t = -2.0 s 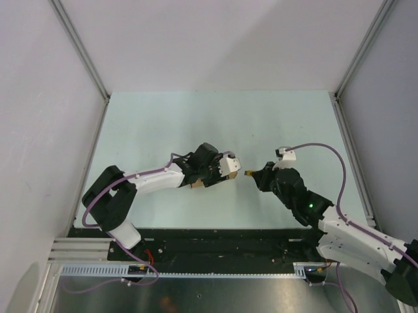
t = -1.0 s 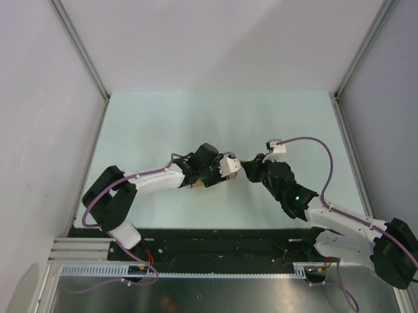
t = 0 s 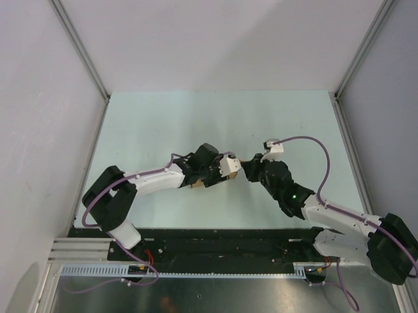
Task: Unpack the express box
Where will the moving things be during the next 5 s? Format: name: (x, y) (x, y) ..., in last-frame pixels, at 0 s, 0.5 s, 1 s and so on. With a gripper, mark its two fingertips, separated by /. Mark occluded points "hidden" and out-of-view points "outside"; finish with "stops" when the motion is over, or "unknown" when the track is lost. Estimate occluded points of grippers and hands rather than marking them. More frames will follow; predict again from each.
yellow utility knife: (250, 165) (252, 171) (262, 170) (267, 165) (268, 164) (265, 169) (266, 173) stops
robot's left gripper: (214, 170)/(217, 180) (214, 170)/(217, 180) (212, 165)/(218, 184) (213, 141)/(223, 162) (169, 122)/(192, 133) (166, 130)/(188, 137) (173, 138)/(187, 142) (201, 189)/(203, 191) (200, 186)/(204, 186) (202, 166)/(206, 166) (190, 164)/(199, 162)
robot's right gripper: (244, 163)/(245, 162) (245, 170)/(246, 170) (257, 169)/(259, 169) (266, 169)/(268, 169) (264, 162)/(265, 163) (267, 162)/(280, 172) (273, 154)/(285, 161) (232, 141)/(234, 141) (225, 156)/(225, 156) (221, 168)/(222, 167) (220, 167)/(220, 167)

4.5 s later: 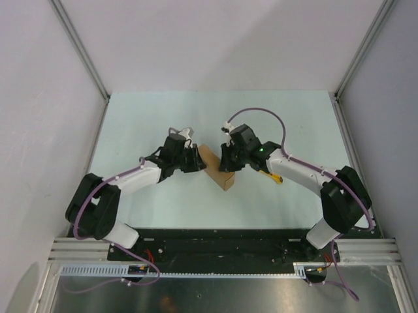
brown cardboard box: (216, 168) (216, 167) (216, 166) (215, 167) (214, 168) (214, 168) (212, 168) (205, 169) (198, 172) stops
robot's left gripper: (201, 166)/(205, 166) (191, 163)/(198, 162) (198, 165)/(201, 164) (195, 159)/(201, 158) (197, 150)/(214, 150) (202, 158)/(221, 156) (205, 159)/(217, 158) (194, 175)/(207, 170) (175, 169)/(187, 162) (177, 174)/(184, 170) (181, 171)/(184, 169)
robot's right gripper: (220, 170)/(220, 170) (222, 163)/(222, 163) (228, 160)/(228, 160) (221, 166)/(221, 166) (232, 163)/(241, 163) (237, 165)/(250, 166) (238, 165)/(250, 166) (235, 166)/(247, 166) (215, 168)/(226, 166) (204, 176)/(215, 172) (205, 174)/(211, 173)

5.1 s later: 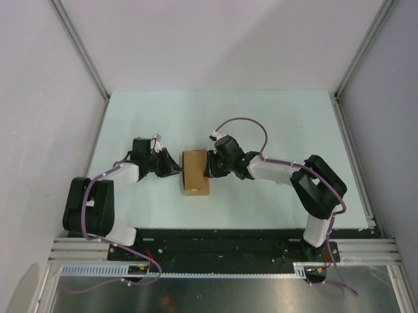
brown cardboard box: (196, 173) (194, 173) (194, 172) (195, 170) (196, 168) (197, 167) (198, 167) (202, 166) (205, 165) (205, 168) (204, 172)
robot's left gripper: (179, 171)/(181, 169) (178, 172)/(178, 172) (177, 176)/(180, 174) (181, 173)/(181, 173) (182, 165)/(182, 165) (184, 164)/(184, 164) (185, 162)/(185, 162) (186, 159)/(186, 159) (187, 158)/(187, 158) (188, 161)/(188, 161) (186, 166)/(186, 166)
robot's right gripper: (206, 174)/(210, 173) (206, 174)/(210, 174) (207, 173)/(210, 173) (207, 171)/(217, 171) (208, 157)/(221, 156) (198, 168)/(206, 165) (200, 168)/(215, 164) (200, 166)/(214, 162) (213, 161)/(224, 159) (207, 167)/(218, 164) (201, 179)/(213, 175)

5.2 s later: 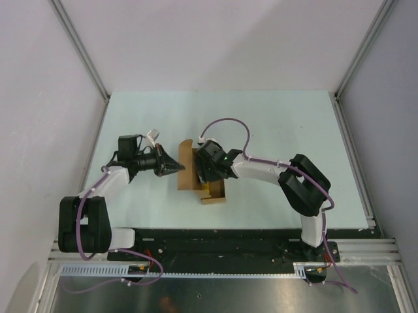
brown cardboard box: (204, 173) (203, 174) (204, 174) (207, 173) (207, 172) (207, 170) (204, 166) (201, 163) (199, 162) (207, 162) (211, 161)
yellow tube: (204, 179) (203, 179) (204, 179) (210, 177) (211, 177) (214, 173) (223, 156) (233, 141) (235, 163) (234, 166) (234, 166)
robot's left gripper: (185, 168)/(185, 168) (184, 169)/(184, 169) (183, 169)/(183, 169) (183, 169)/(183, 169) (183, 169)/(183, 169) (183, 169)/(183, 169) (181, 162)/(181, 162) (176, 162)/(176, 162) (173, 160)/(175, 159) (169, 153)/(178, 148) (145, 146)/(163, 143)
robot's right gripper: (202, 181)/(214, 177) (200, 181)/(211, 178) (202, 180)/(209, 178) (209, 177)/(216, 174) (211, 176)/(214, 175) (215, 172)/(216, 171) (214, 153)/(215, 153) (234, 140)/(236, 140) (235, 163)/(237, 163) (229, 163)/(242, 163) (254, 136)/(275, 139)

